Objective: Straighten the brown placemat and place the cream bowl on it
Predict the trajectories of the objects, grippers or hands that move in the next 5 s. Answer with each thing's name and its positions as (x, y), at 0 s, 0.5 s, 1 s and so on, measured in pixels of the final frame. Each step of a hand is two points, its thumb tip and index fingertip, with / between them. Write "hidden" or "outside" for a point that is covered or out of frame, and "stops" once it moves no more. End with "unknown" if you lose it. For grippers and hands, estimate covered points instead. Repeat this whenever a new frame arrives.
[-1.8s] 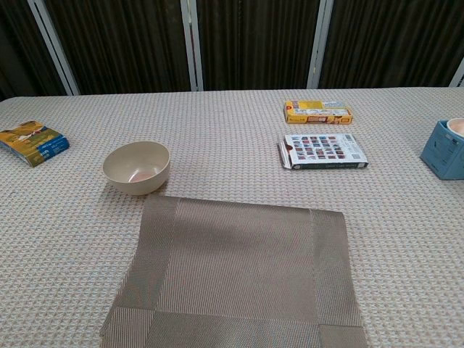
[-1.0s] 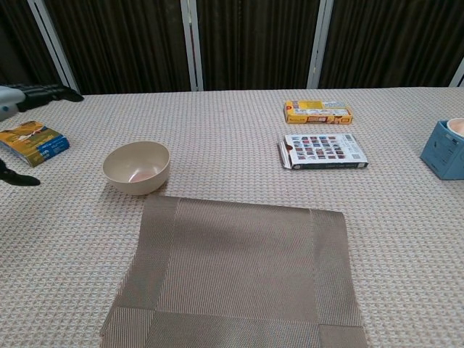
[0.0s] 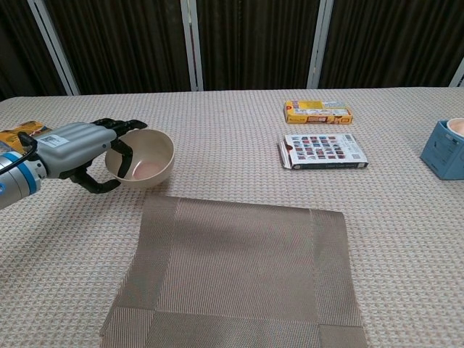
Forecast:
cream bowl: (140, 159) (66, 147) (24, 155) (0, 169) (0, 173) stops
left robot hand: (119, 182)/(120, 176) (46, 172)/(46, 166) outside outside (27, 227)/(73, 160) (79, 310)/(137, 256) (81, 339)/(139, 293) (95, 346)/(146, 312) (104, 345)/(148, 316) (113, 341)/(148, 321) (121, 338)/(148, 326)

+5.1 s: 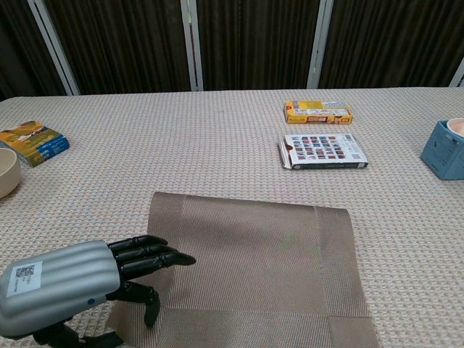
brown placemat: (246, 273) (246, 271) (244, 268) (249, 239) (244, 220) (225, 232) (227, 239) stops
left robot hand: (122, 339)/(149, 326) (130, 320)/(144, 325) (141, 294)/(146, 306) (171, 178)/(177, 180) (171, 100)/(176, 95) (125, 115)/(130, 108) (70, 118)/(75, 55) outside outside outside outside
right robot hand: outside outside outside outside outside outside outside outside (415, 291)/(326, 200) (382, 319)/(291, 239) (374, 320)/(286, 250)

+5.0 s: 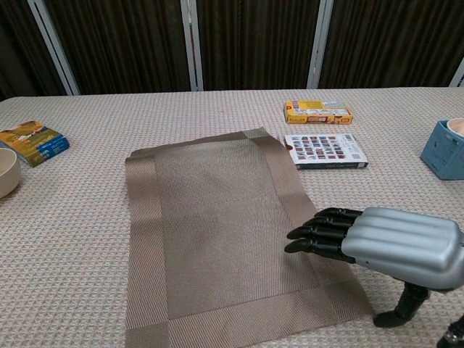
brown placemat: (228, 240) (227, 239) (223, 236) (262, 241) (336, 217) (331, 189) (331, 195) (331, 199) stops
left robot hand: outside outside outside outside outside outside outside outside (46, 174)/(87, 97) (125, 195)/(164, 137) (164, 202)/(194, 167)
right robot hand: (374, 320)/(286, 250) (349, 313)/(265, 236) (323, 290)/(268, 239) (384, 277)/(391, 257) (463, 165)/(459, 155) (397, 96)/(384, 89) outside outside outside outside outside

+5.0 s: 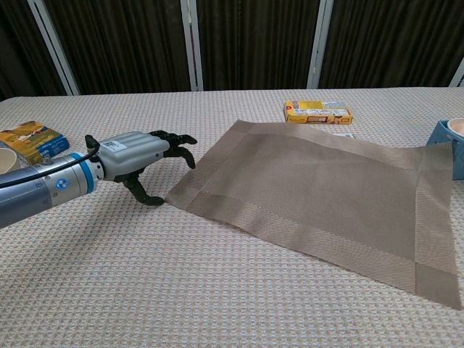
brown placemat: (331, 199) (331, 199) (332, 200) (332, 202) (326, 207) (298, 223) (249, 246) (224, 258) (217, 262) stops
left robot hand: (164, 202)/(194, 167) (173, 199)/(199, 178) (181, 194)/(194, 190) (186, 196)/(193, 194) (182, 202)/(187, 200) (151, 231)/(157, 230) (79, 272)/(91, 269) (41, 288)/(56, 282) (7, 293)/(81, 218) (0, 218)/(33, 134) outside

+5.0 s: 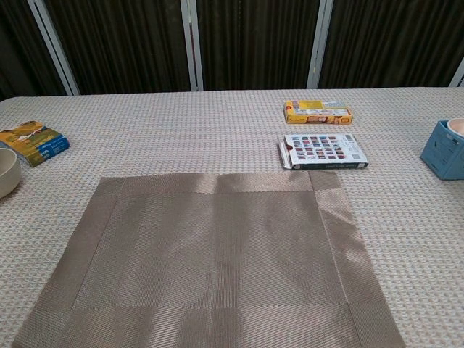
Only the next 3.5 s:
cream bowl: (0, 175) (0, 175) (2, 167) (109, 154) (198, 177) (228, 231) (219, 244) (218, 248)
left robot hand: outside outside outside outside (167, 203)/(170, 193) (195, 259)/(199, 245) (159, 251)/(177, 200) (119, 213)/(156, 117)

